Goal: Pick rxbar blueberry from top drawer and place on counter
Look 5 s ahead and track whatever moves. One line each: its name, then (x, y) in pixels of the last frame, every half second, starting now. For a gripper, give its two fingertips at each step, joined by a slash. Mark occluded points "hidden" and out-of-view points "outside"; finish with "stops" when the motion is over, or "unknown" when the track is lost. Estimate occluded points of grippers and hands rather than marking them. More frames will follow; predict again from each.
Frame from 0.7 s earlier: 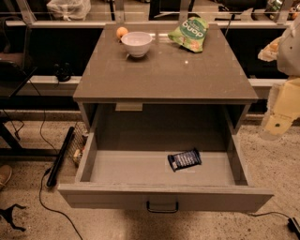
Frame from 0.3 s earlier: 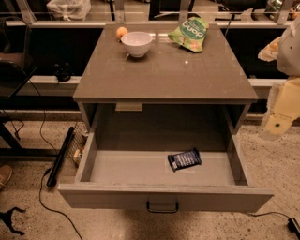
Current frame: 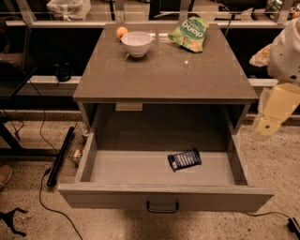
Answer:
dark blue snack bar: (185, 160) (185, 160) (185, 160) (185, 160) (185, 160) (185, 160) (185, 160) (185, 160) (185, 161) (192, 157) (201, 148)
robot gripper with yellow fingers: (257, 139)/(251, 62) (233, 148)/(230, 81) (209, 158)/(209, 100) (192, 166)/(194, 116) (187, 171)/(189, 128) (182, 176)/(185, 139) (180, 178)/(184, 146) (181, 175)/(184, 152) (181, 168)/(182, 157) (188, 162)/(188, 151) (197, 154)/(196, 142)

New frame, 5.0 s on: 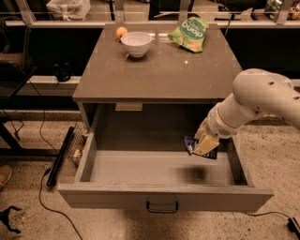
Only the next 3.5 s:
dark blue snack bar: (201, 148) (207, 131) (213, 115) (216, 100) (215, 88) (211, 71) (210, 63) (210, 59)
robot gripper with yellow fingers: (197, 154)/(196, 142) (203, 138)/(202, 124) (208, 122)/(208, 106) (211, 107)/(211, 91) (208, 95)/(210, 80) (203, 76)/(206, 64) (202, 67)/(206, 56) (202, 63)/(206, 52)

